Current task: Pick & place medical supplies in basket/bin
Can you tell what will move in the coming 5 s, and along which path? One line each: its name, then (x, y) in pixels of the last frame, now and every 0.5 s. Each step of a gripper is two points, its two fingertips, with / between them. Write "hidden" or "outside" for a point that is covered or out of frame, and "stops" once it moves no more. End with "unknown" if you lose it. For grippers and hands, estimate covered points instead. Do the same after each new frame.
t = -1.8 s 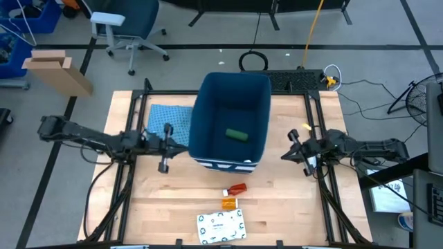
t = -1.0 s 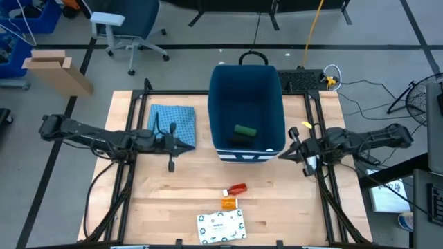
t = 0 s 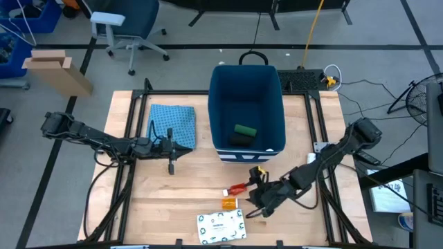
red bottle with white cap: (235, 190) (235, 190) (235, 190) (239, 189) (261, 190) (282, 185) (281, 160) (264, 121) (233, 111) (235, 131) (233, 133)
robot's right gripper: (246, 200)/(243, 187) (242, 198)/(238, 184) (240, 196)/(236, 184) (240, 192)/(237, 186) (268, 192)/(264, 186) (286, 188)/(281, 182) (290, 181)/(285, 174) (261, 106)/(262, 98) (236, 114)/(236, 109) (238, 133)/(238, 128) (237, 132)/(237, 121)

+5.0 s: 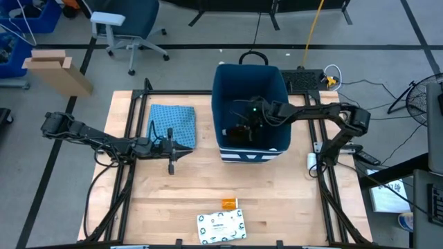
robot's left gripper: (192, 149)/(192, 151) (192, 149)/(192, 151) (192, 149)/(192, 151) (192, 149)/(192, 152) (198, 162)/(198, 164) (208, 174)/(208, 176) (207, 168)/(207, 169) (201, 160)/(201, 161) stops
robot's right gripper: (237, 132)/(237, 121) (261, 109)/(263, 96) (285, 135)/(285, 135) (289, 154)/(289, 154) (291, 161)/(291, 161) (291, 161)/(291, 161) (304, 149)/(304, 149) (267, 161)/(267, 161) (240, 193)/(240, 193) (226, 209)/(225, 197) (226, 203)/(227, 191)

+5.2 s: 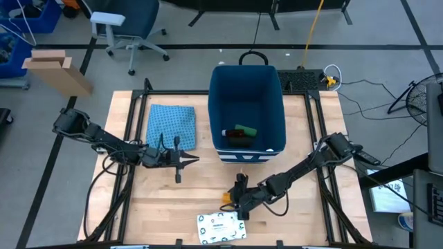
orange pill bottle: (230, 198) (233, 200) (233, 196) (261, 195) (274, 190) (284, 183) (281, 171) (261, 151) (240, 131) (231, 124) (230, 124)
robot's right gripper: (227, 205)/(227, 193) (230, 205)/(230, 196) (230, 200)/(229, 192) (260, 202)/(256, 194) (282, 190)/(276, 183) (288, 186)/(282, 179) (290, 171)/(285, 163) (258, 104)/(261, 96) (233, 116)/(234, 109) (229, 127)/(230, 120) (233, 117)/(236, 105)

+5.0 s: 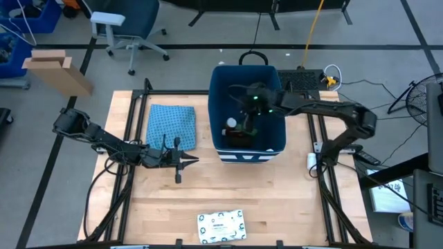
white patterned wipes packet: (221, 226) (221, 226) (221, 226) (221, 226) (221, 226) (221, 226) (221, 226) (222, 225) (213, 216) (190, 198) (201, 169)
robot's left gripper: (198, 158)/(199, 160) (198, 161)/(198, 163) (199, 161)/(199, 163) (197, 163)/(197, 165) (193, 188)/(192, 190) (197, 212)/(194, 219) (206, 209)/(201, 218) (207, 217)/(203, 222) (200, 203)/(200, 203) (190, 183)/(190, 183) (185, 165)/(185, 165)
robot's right gripper: (233, 117)/(236, 105) (276, 119)/(276, 109) (287, 146)/(286, 146) (282, 158)/(282, 157) stops

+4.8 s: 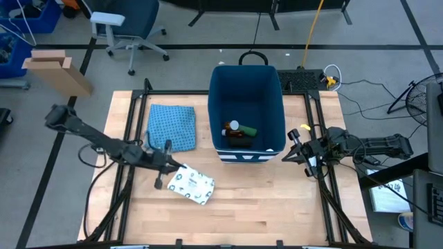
white patterned wipes packet: (191, 184) (217, 148) (242, 111) (253, 99) (248, 105) (246, 109) (246, 109) (245, 109) (240, 111) stops
robot's left gripper: (186, 168)/(186, 168) (196, 114)/(196, 114) (238, 76)/(238, 76) (251, 82)/(251, 82) (247, 90)/(247, 90) (246, 95)/(246, 95) (244, 98)/(244, 98) (242, 75)/(242, 85) (204, 105)/(204, 105) (187, 123)/(187, 124) (186, 126)/(186, 126)
robot's right gripper: (283, 159)/(283, 159) (283, 160)/(283, 160) (285, 159)/(285, 159) (286, 158)/(286, 158) (286, 158)/(286, 158) (286, 158)/(286, 158) (286, 158)/(286, 158) (286, 158)/(286, 158) (286, 158)/(286, 158) (286, 156)/(286, 156) (287, 134)/(287, 134)

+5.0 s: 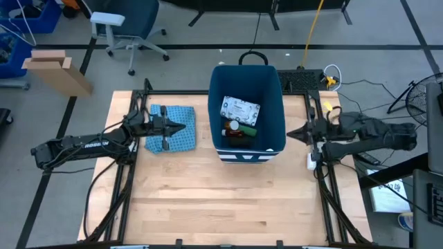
robot's right gripper: (287, 134)/(287, 134) (300, 151)/(300, 151) (309, 161)/(309, 161) (317, 166)/(317, 166) (317, 170)/(317, 170) (314, 171)/(314, 171) (314, 172)/(314, 172) (314, 172)/(314, 172) (315, 172)/(315, 172) (316, 173)/(316, 173) (319, 164)/(319, 164)

